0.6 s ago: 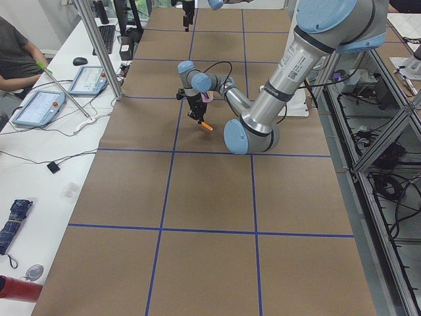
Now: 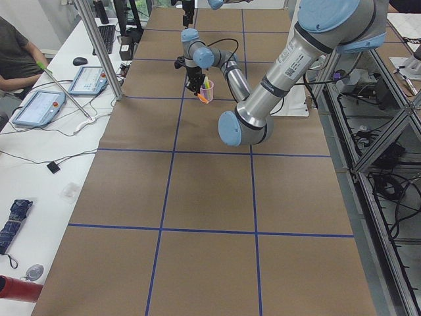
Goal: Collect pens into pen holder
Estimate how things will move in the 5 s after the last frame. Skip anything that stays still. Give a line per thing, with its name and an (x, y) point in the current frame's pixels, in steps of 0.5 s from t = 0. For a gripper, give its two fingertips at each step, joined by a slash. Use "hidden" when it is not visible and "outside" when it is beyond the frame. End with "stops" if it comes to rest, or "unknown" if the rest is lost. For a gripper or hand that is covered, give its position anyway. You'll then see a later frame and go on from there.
orange highlighter pen: (202, 98) (203, 87) (203, 76) (203, 74) (203, 78) (204, 85) (204, 90) stops
robot's left gripper: (197, 96)/(199, 95) (197, 77)/(198, 75) (200, 73)/(200, 72) (202, 75)/(202, 73) (201, 76)/(202, 74) (201, 79)/(203, 74) (198, 77)/(200, 70) (182, 89)/(186, 81) (162, 129)/(168, 119) (155, 175)/(161, 158) (163, 216)/(171, 195)
robot's right gripper: (187, 32)/(191, 26) (187, 32)/(191, 26) (187, 33)/(191, 26) (187, 33)/(191, 26) (187, 33)/(191, 26) (187, 33)/(191, 26) (187, 32)/(191, 25) (185, 29)/(189, 23) (185, 16)/(188, 11) (193, 7)/(196, 3) (196, 6)/(199, 2)

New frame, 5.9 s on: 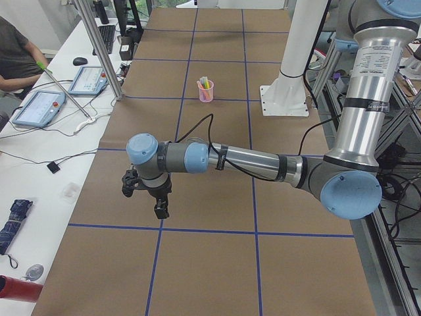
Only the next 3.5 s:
robot's left gripper: (167, 216)/(169, 194) (174, 215)/(177, 192) (180, 226)/(185, 203) (179, 225)/(185, 203) (184, 222)/(189, 200) (188, 220)/(193, 197) stops
robot's right gripper: (196, 6)/(198, 1) (198, 8)/(199, 3) (201, 12)/(203, 6) (203, 14)/(204, 7) stops

